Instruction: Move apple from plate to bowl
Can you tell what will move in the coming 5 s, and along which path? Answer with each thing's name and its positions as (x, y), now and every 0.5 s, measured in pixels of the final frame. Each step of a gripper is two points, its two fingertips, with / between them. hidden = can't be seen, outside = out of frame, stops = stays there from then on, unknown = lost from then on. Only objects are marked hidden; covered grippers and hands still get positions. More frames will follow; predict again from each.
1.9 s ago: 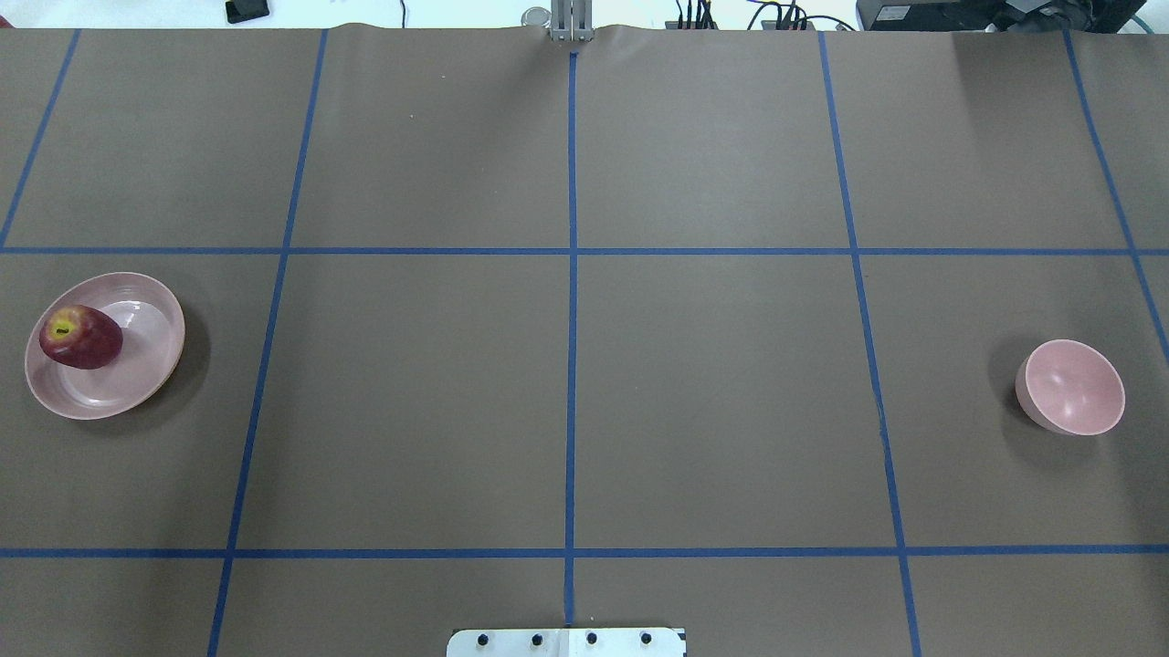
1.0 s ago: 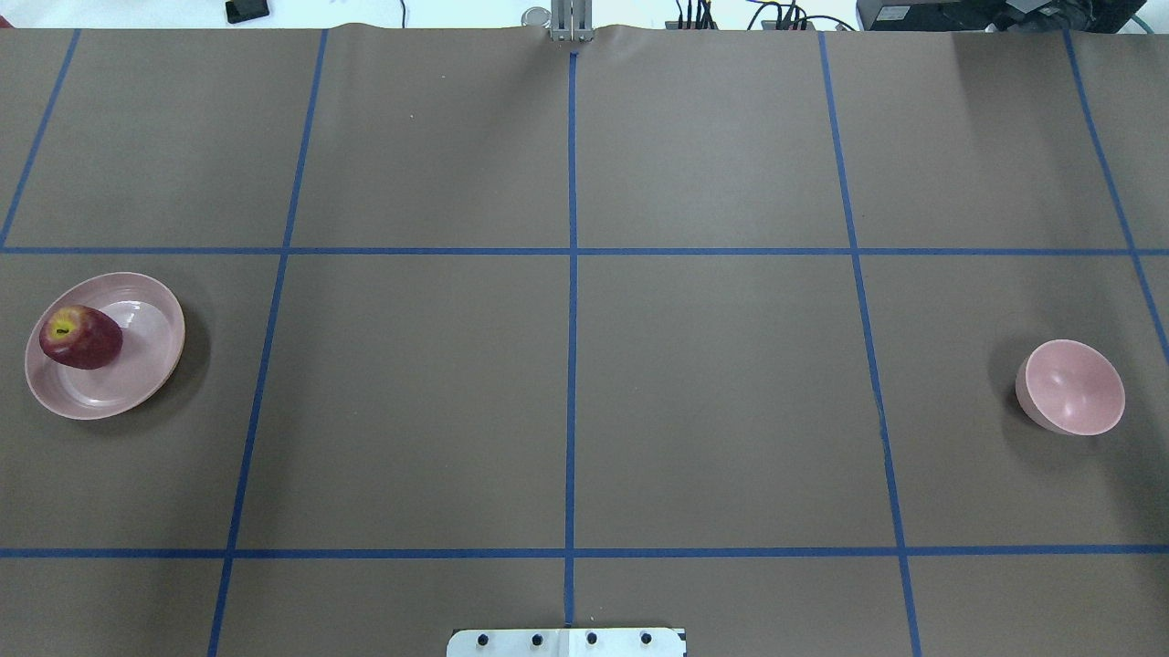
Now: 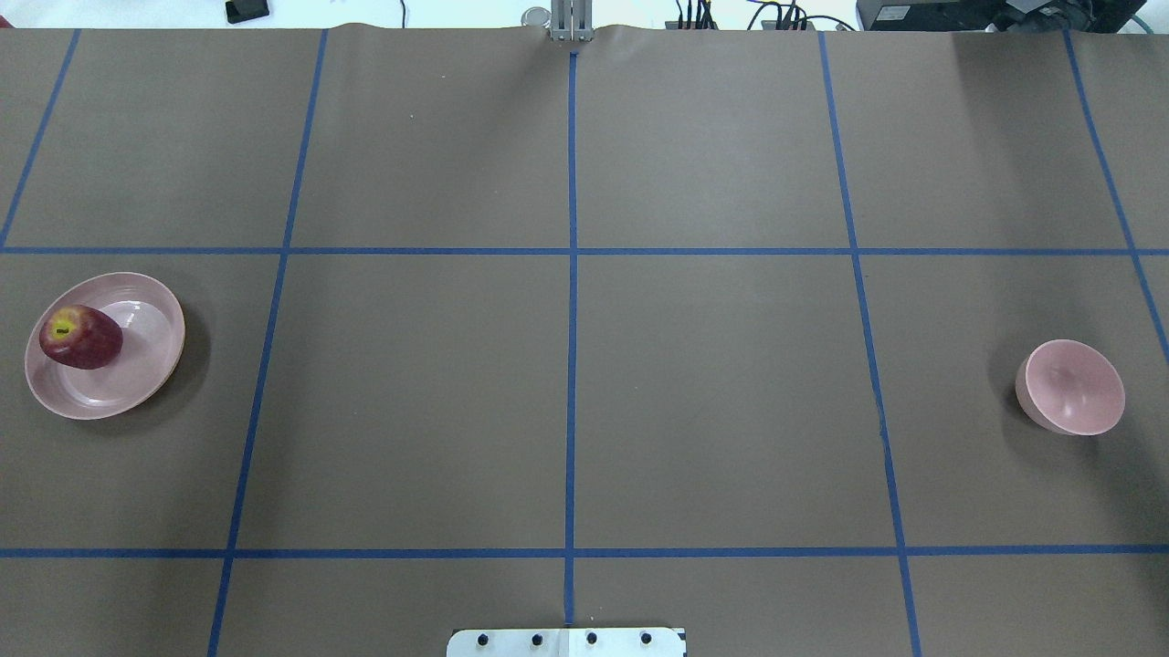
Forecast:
small pink bowl: (1070, 387) (1070, 387) (1070, 387) (1070, 387) (1046, 369) (984, 324) (923, 280) (776, 280) (632, 296) (571, 345) (561, 360)
robot's right gripper: outside (1167, 310)/outside (1102, 360)/(1157, 354) (1077, 385)/(1113, 379) (1085, 384)/(1097, 383) (1066, 363)/(1068, 362) (963, 286)/(965, 286) (807, 275)/(810, 275) (671, 307)/(674, 308) (608, 356)/(611, 356) (603, 369)/(606, 369)

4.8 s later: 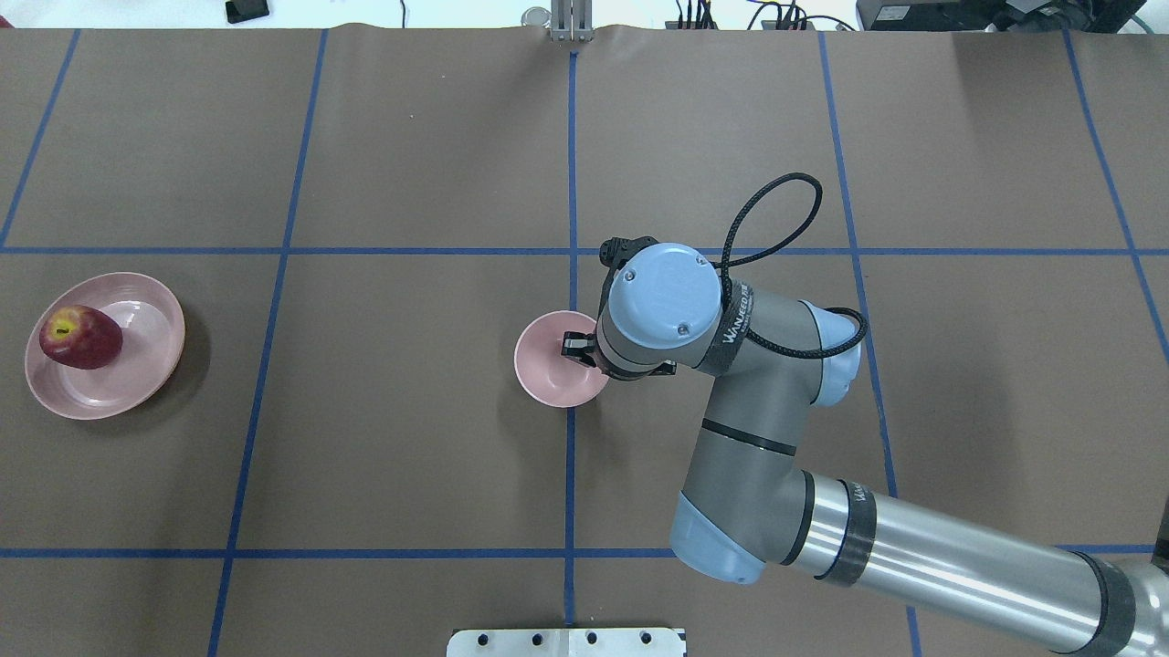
red apple: (80, 336) (80, 336) (80, 336) (80, 336) (80, 336) (80, 336) (80, 336) (80, 336) (80, 336) (90, 331) (103, 325)
robot's left gripper: outside outside outside outside outside outside (1, 295)/(61, 320) (40, 314)/(96, 335) (52, 322)/(107, 343) (74, 325)/(125, 347) (95, 312)/(142, 332)
robot's right gripper: (604, 368)/(607, 369) (593, 363)/(612, 366) (604, 296)/(670, 308) (780, 197)/(849, 198) (1040, 200)/(1104, 184) outside outside stops

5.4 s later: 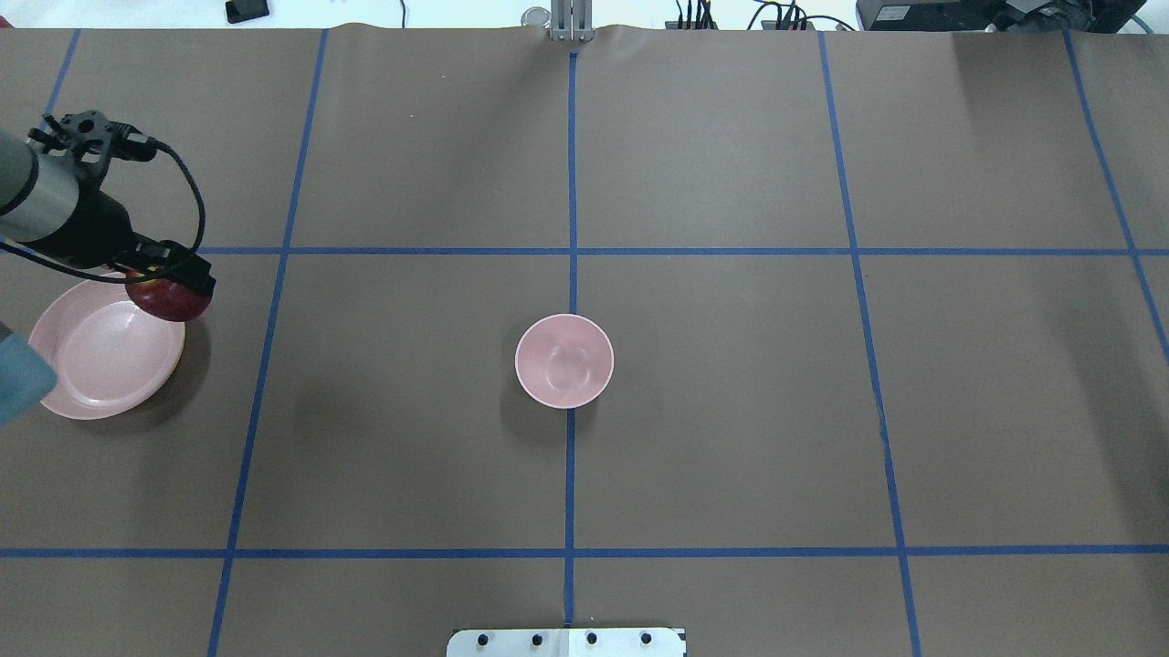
red apple: (168, 288) (389, 314) (548, 324) (556, 342) (563, 359) stops
robot's left gripper: (162, 278)/(219, 290) (376, 310)/(441, 310) (520, 320)/(583, 313) (544, 359)/(605, 353) (544, 364)/(605, 359) (538, 361)/(608, 356) (472, 333)/(547, 331) (250, 302)/(326, 317) outside/(24, 289) outside outside

